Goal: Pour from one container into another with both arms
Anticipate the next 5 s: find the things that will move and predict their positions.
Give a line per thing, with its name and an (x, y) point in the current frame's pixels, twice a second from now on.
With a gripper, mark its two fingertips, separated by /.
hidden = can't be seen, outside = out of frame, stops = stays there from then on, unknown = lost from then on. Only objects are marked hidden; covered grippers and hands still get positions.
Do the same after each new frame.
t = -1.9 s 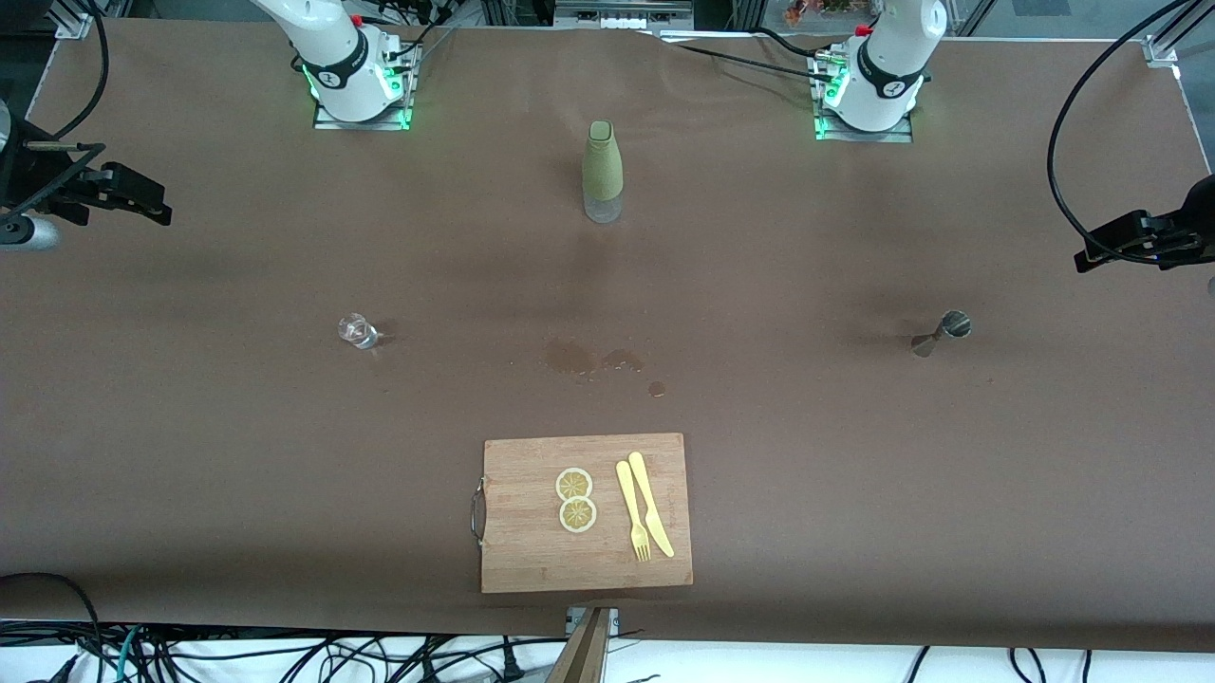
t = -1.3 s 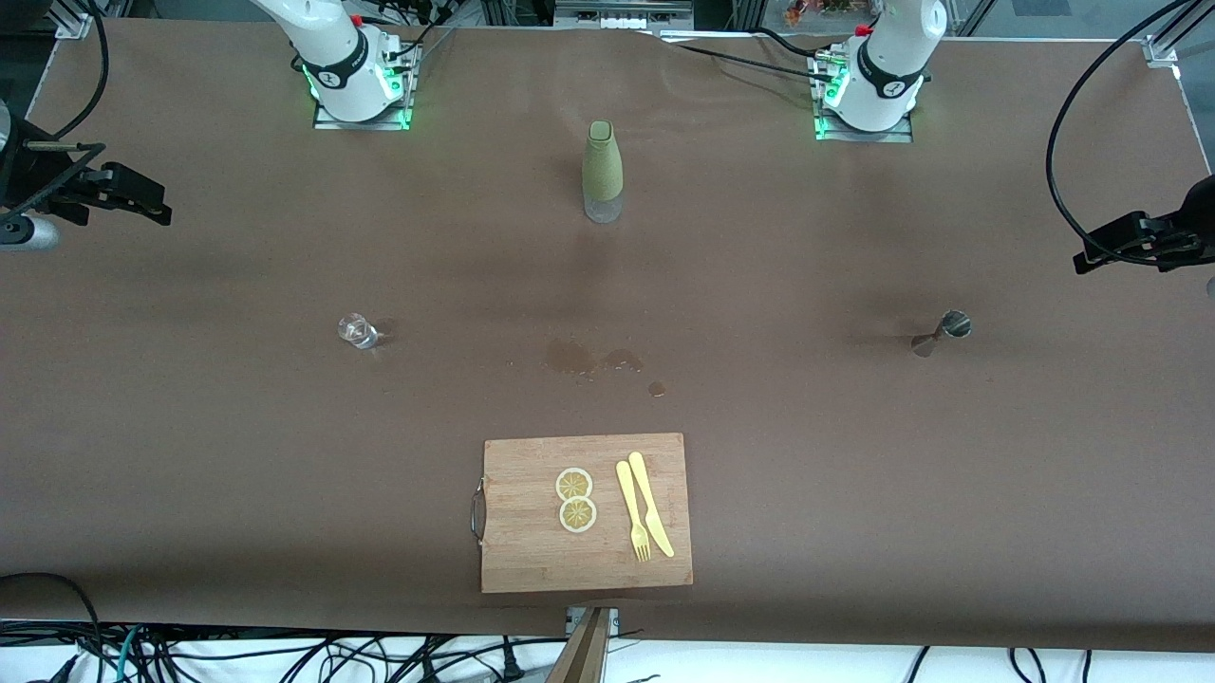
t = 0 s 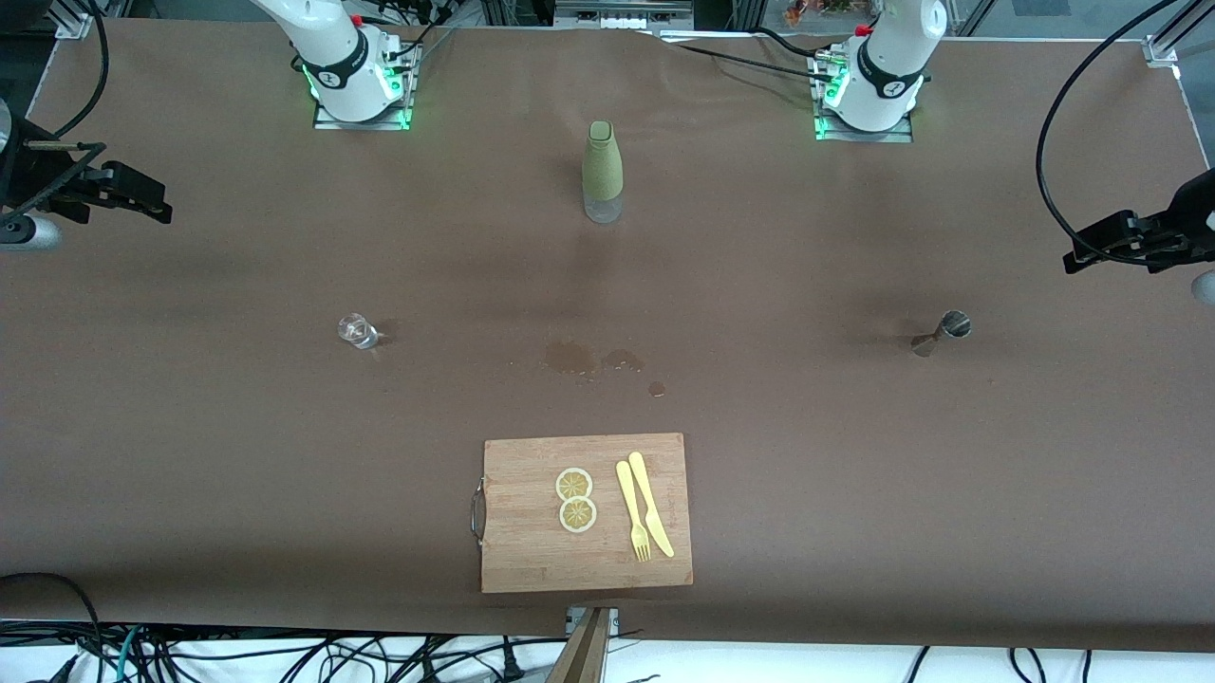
robot's left gripper: (1068, 265)/(1144, 264) (1063, 265)/(1138, 264) (1062, 286)/(1135, 285) (1039, 285)/(1105, 290) (1060, 300)/(1115, 328) (1036, 315)/(1071, 356) (1007, 329)/(1029, 376) (972, 315)/(981, 362) (946, 307)/(951, 353) (928, 313)/(932, 358) (924, 318)/(927, 354)
robot's right gripper: (88, 217)/(164, 217) (97, 204)/(172, 204) (89, 208)/(163, 202) (62, 228)/(130, 204) (62, 255)/(106, 218) (125, 302)/(146, 254) (181, 321)/(193, 267) (261, 335)/(264, 283) (329, 344)/(332, 296) (347, 343)/(350, 296) (364, 345)/(366, 309)

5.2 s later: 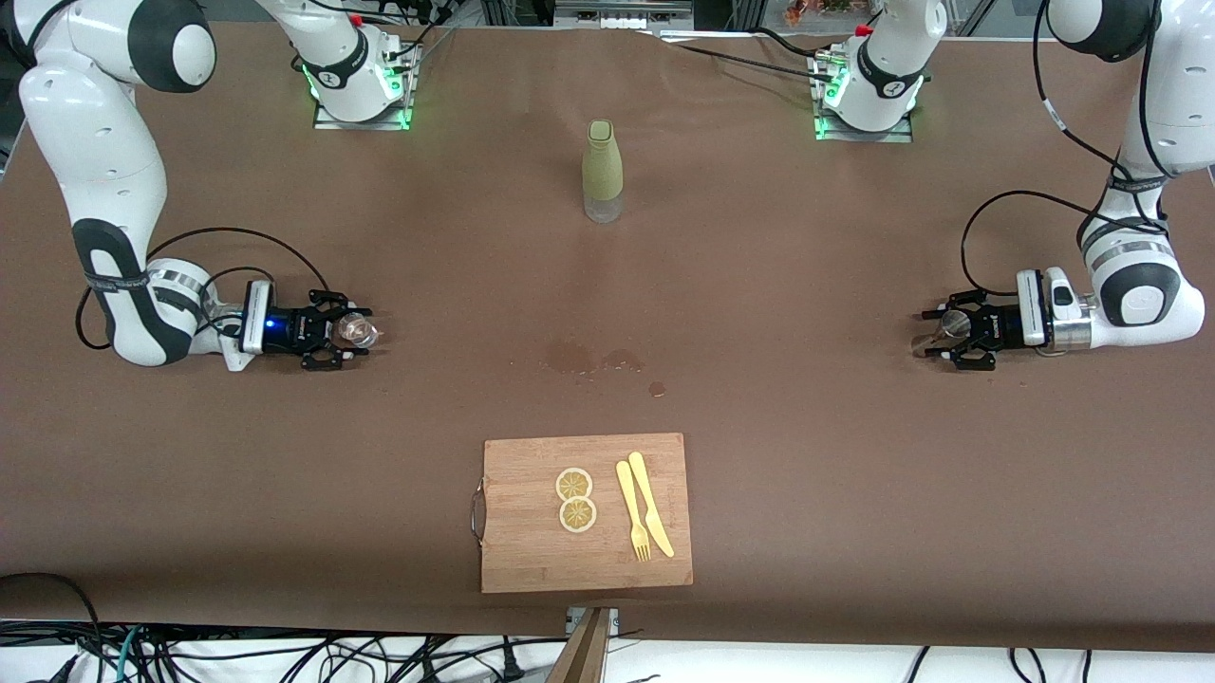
small clear glass: (359, 332) (361, 334) (360, 336) (390, 334) (413, 344) (449, 347) (499, 349) (530, 346) (558, 342) stops
metal jigger: (942, 334) (940, 330) (940, 330) (936, 325) (900, 335) (836, 368) (754, 379) (699, 382) (646, 385) stops
robot's left gripper: (923, 318)/(926, 353) (919, 328)/(920, 342) (919, 329)/(920, 341) (916, 324)/(917, 336) (883, 329)/(884, 341) (819, 364)/(819, 377) (740, 376)/(741, 389) (682, 376)/(685, 389) (651, 375)/(655, 387) (664, 383)/(668, 396) (657, 386)/(660, 399)
robot's right gripper: (367, 350)/(370, 313) (383, 354)/(386, 324) (388, 347)/(389, 333) (421, 338)/(419, 327) (447, 343)/(445, 335) (483, 344)/(481, 336) (535, 349)/(534, 340) (569, 352)/(568, 343) (591, 343)/(590, 333) stops

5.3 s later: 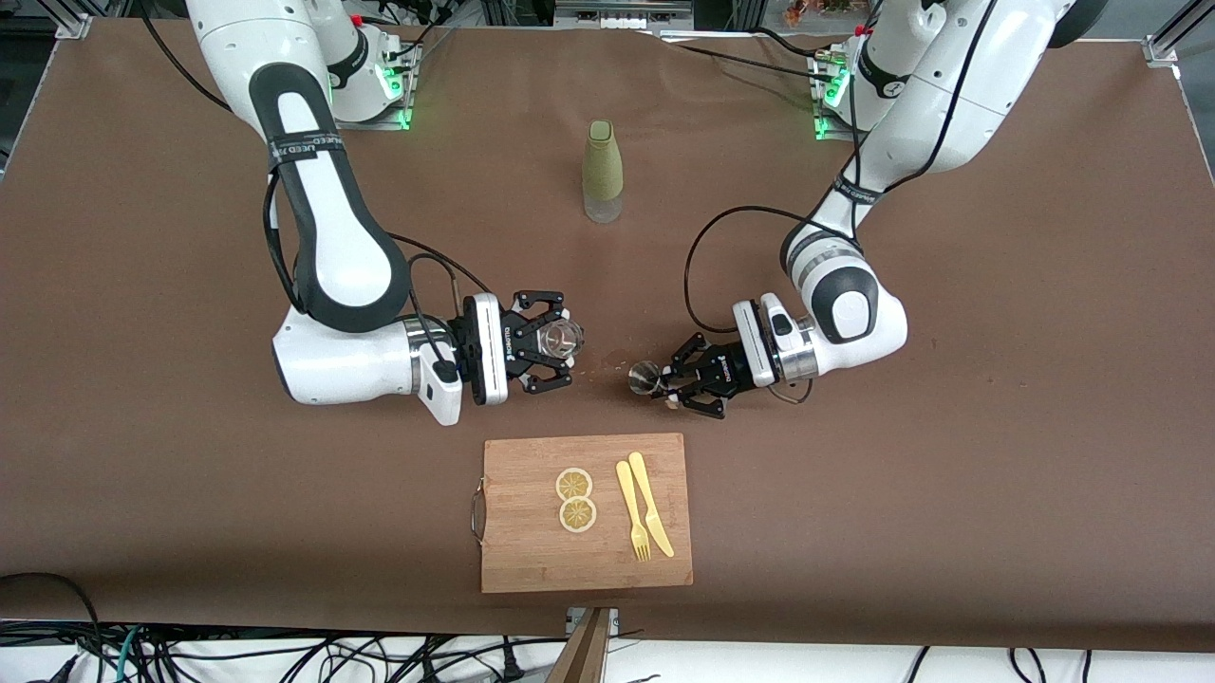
small clear glass: (560, 340) (567, 336) (567, 334) (566, 331) (575, 319) (581, 309) (582, 308) (588, 311) (593, 313) (539, 315) (470, 317)
metal jigger: (655, 385) (630, 373) (621, 362) (615, 355) (613, 354) (611, 352) (612, 351) (612, 350) (613, 349) (646, 347) (687, 344)
robot's left gripper: (650, 387)/(653, 400) (623, 375)/(626, 388) (606, 357)/(609, 370) (606, 356)/(608, 369) (605, 357)/(607, 370) (601, 352)/(603, 365) (602, 351)/(605, 364) (597, 347)/(599, 360) (601, 348)/(603, 362) (600, 347)/(603, 360) (628, 351)/(631, 365)
robot's right gripper: (591, 340)/(590, 330) (597, 337)/(596, 327) (595, 336)/(594, 327) (591, 333)/(590, 323) (594, 323)/(593, 314) (598, 313)/(597, 304) (601, 311)/(599, 301) (607, 315)/(607, 306) (607, 317)/(606, 308) (625, 312)/(624, 302) (555, 320)/(553, 310)

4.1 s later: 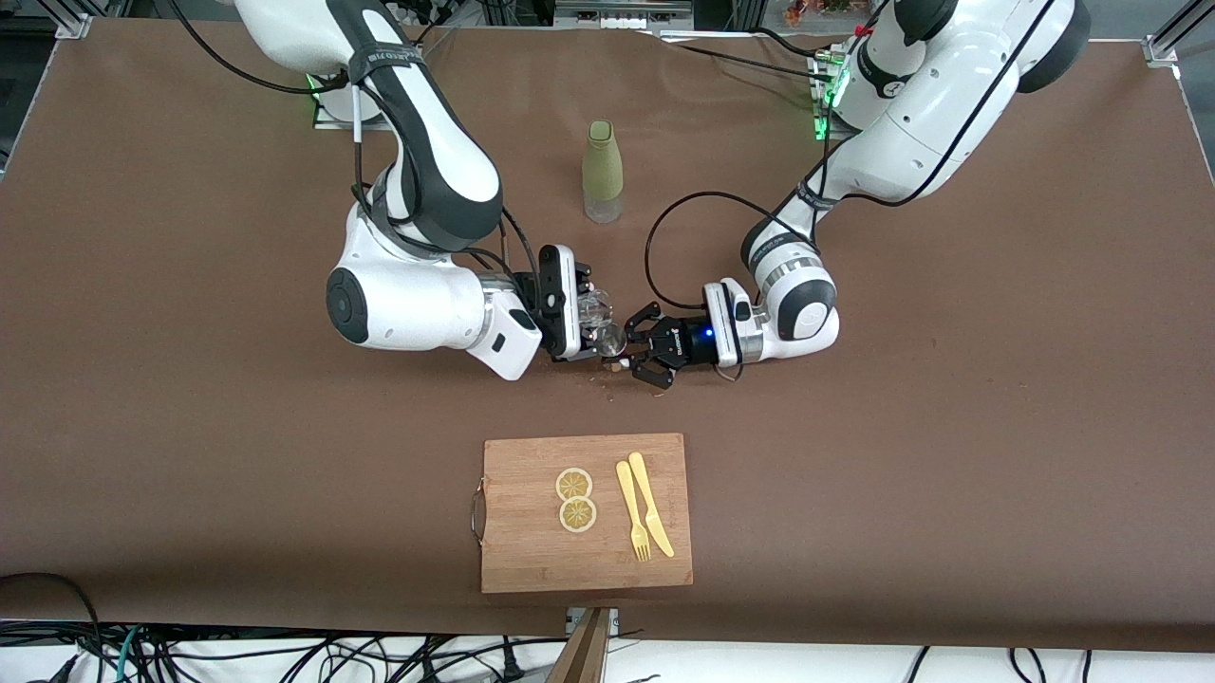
small clear glass: (594, 313) (525, 315) (456, 317) (382, 320) (354, 325) (334, 329) (346, 335) stops
metal jigger: (613, 349) (654, 346) (695, 344) (741, 343) (773, 343) (801, 343) (813, 343) (822, 341) (825, 341) (834, 341) (837, 339)
robot's left gripper: (601, 348)/(603, 362) (601, 346)/(603, 360) (642, 350)/(644, 364) (725, 340)/(725, 353) (776, 340)/(776, 353) (789, 340)/(789, 352) (802, 342)/(802, 354) (811, 340)/(812, 352) (816, 340)/(816, 352) stops
robot's right gripper: (606, 318)/(606, 308) (622, 316)/(621, 306) (528, 319)/(526, 309) (422, 315)/(419, 307) (373, 320)/(370, 313) (368, 326)/(365, 319) (378, 333)/(376, 327) (385, 335)/(382, 329) (383, 343)/(377, 324) (353, 359)/(342, 316) (290, 369)/(284, 322)

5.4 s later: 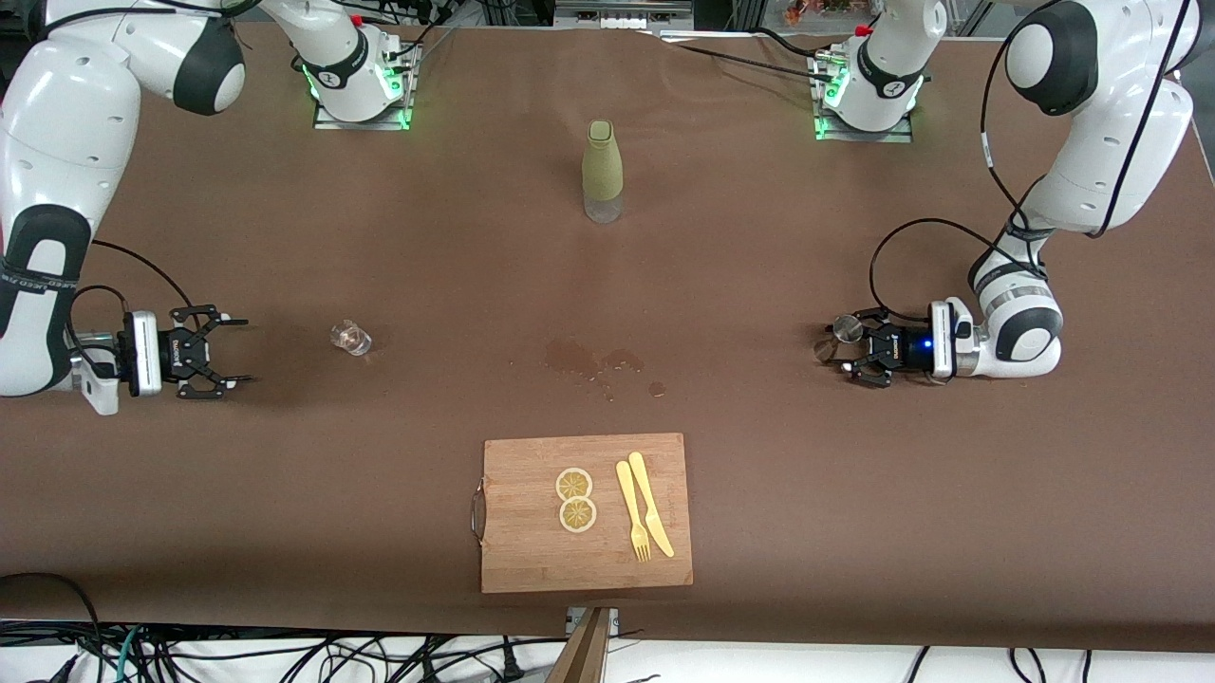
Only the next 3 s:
robot's left gripper: (826, 332)/(827, 361) (849, 323)/(850, 370) (919, 311)/(918, 362) (997, 274)/(1002, 332) (1014, 229)/(1055, 274) (998, 185)/(1072, 199) (1010, 175)/(1089, 183)
robot's right gripper: (250, 375)/(246, 324) (193, 357)/(193, 302) (157, 320)/(161, 258) (145, 292)/(162, 231) (107, 260)/(140, 203) (100, 211)/(165, 180) (126, 209)/(197, 198)

